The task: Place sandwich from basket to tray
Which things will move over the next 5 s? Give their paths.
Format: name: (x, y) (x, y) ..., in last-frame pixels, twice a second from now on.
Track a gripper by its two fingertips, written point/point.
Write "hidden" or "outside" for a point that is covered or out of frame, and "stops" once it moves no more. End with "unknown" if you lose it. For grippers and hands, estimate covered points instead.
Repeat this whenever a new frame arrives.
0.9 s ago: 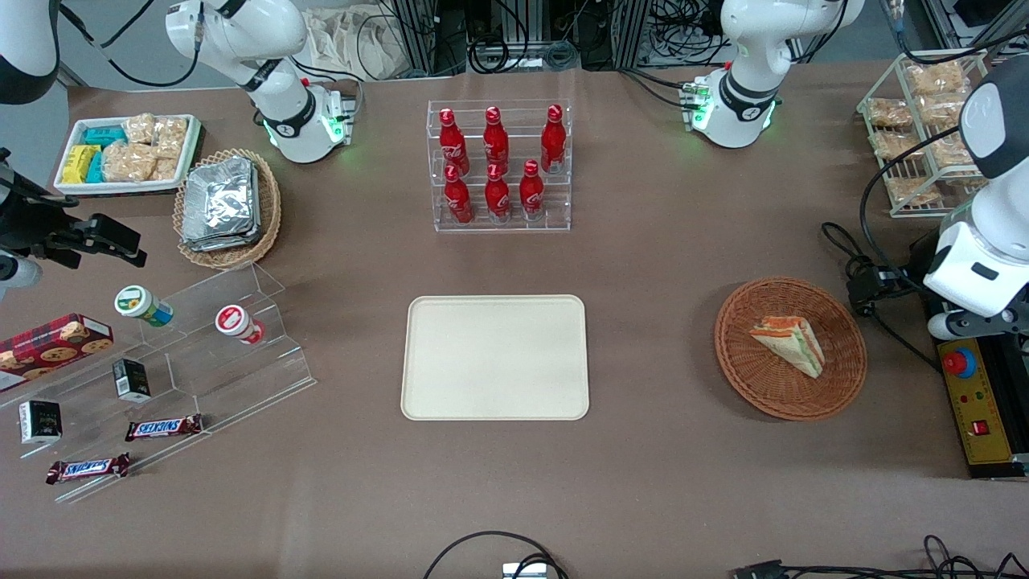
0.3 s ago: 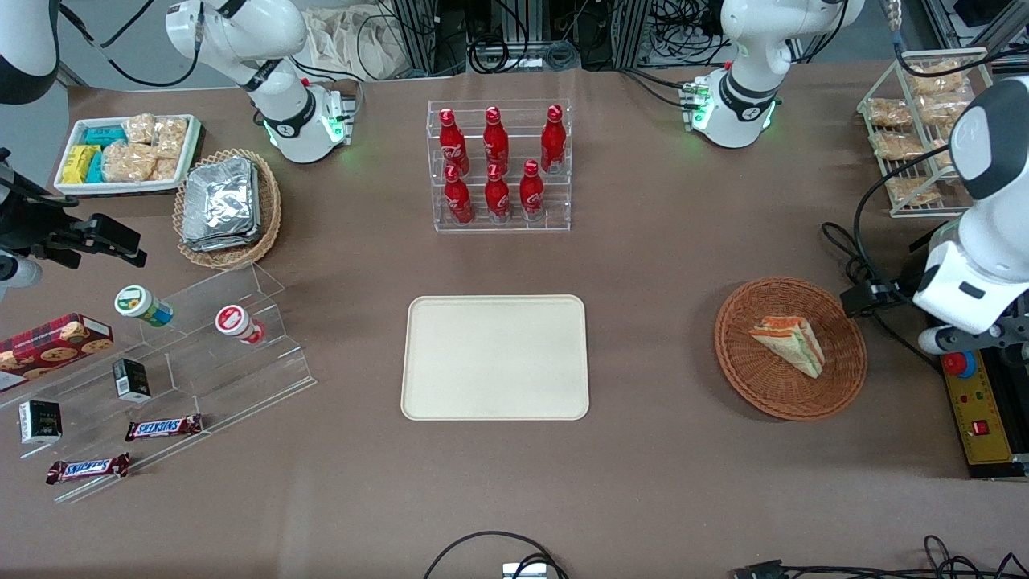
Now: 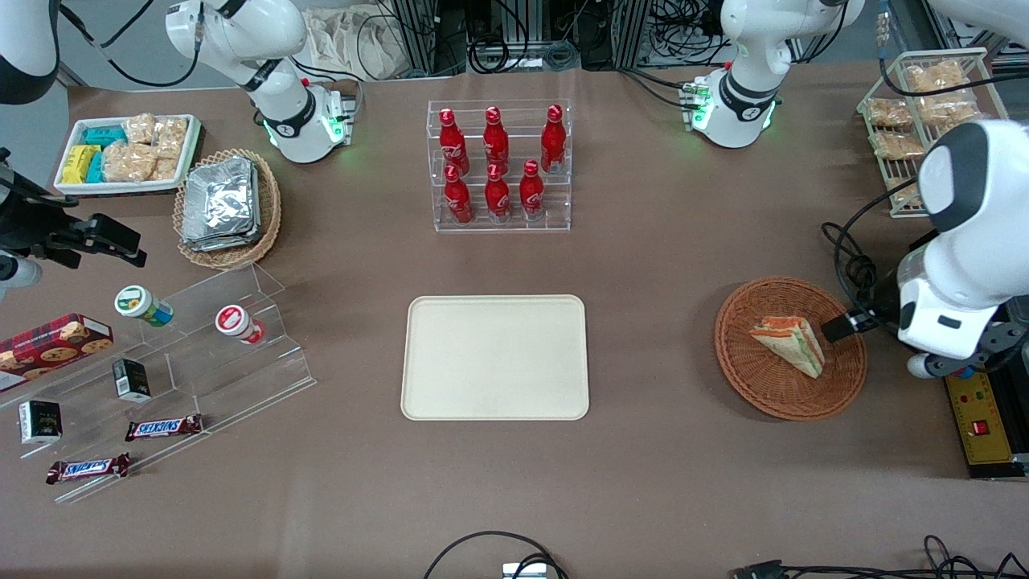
triangular sandwich: (789, 344) (789, 344) (789, 344) (789, 344) (789, 344) (794, 343) (780, 355) (714, 351) hidden hidden hidden
gripper: (828, 335)/(878, 311) (796, 352)/(826, 318) (788, 353)/(812, 316) (783, 351)/(804, 312) (776, 347)/(795, 310) (793, 345)/(800, 330) (794, 361)/(799, 352) (721, 342)/(730, 336) (600, 331)/(610, 329) (556, 348)/(566, 347) (546, 352)/(572, 349)

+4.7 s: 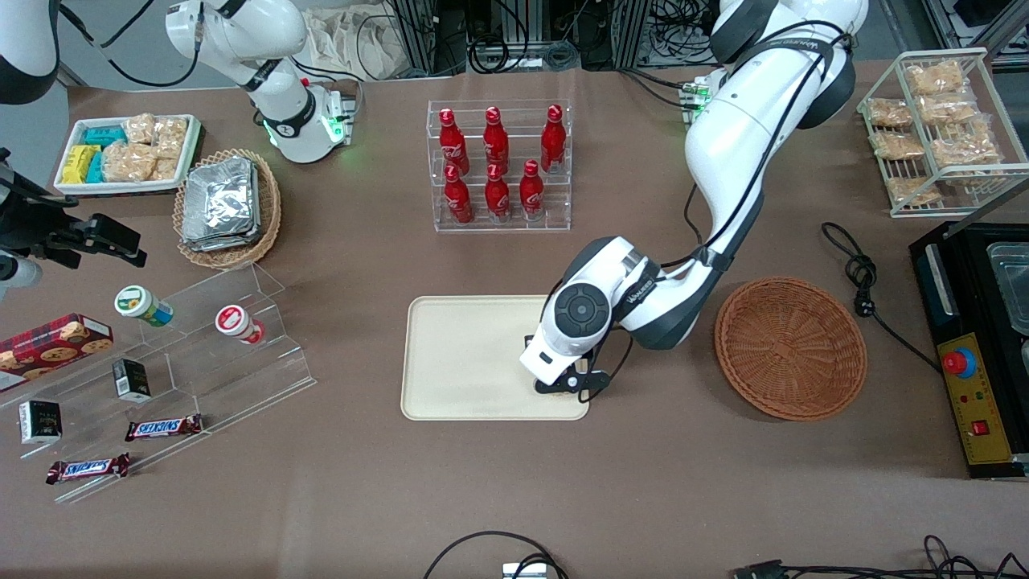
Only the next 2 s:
gripper: (553, 349)/(564, 348) (539, 357)/(581, 352) (622, 352)/(674, 337) (726, 319)/(779, 296) (819, 279)/(881, 273)

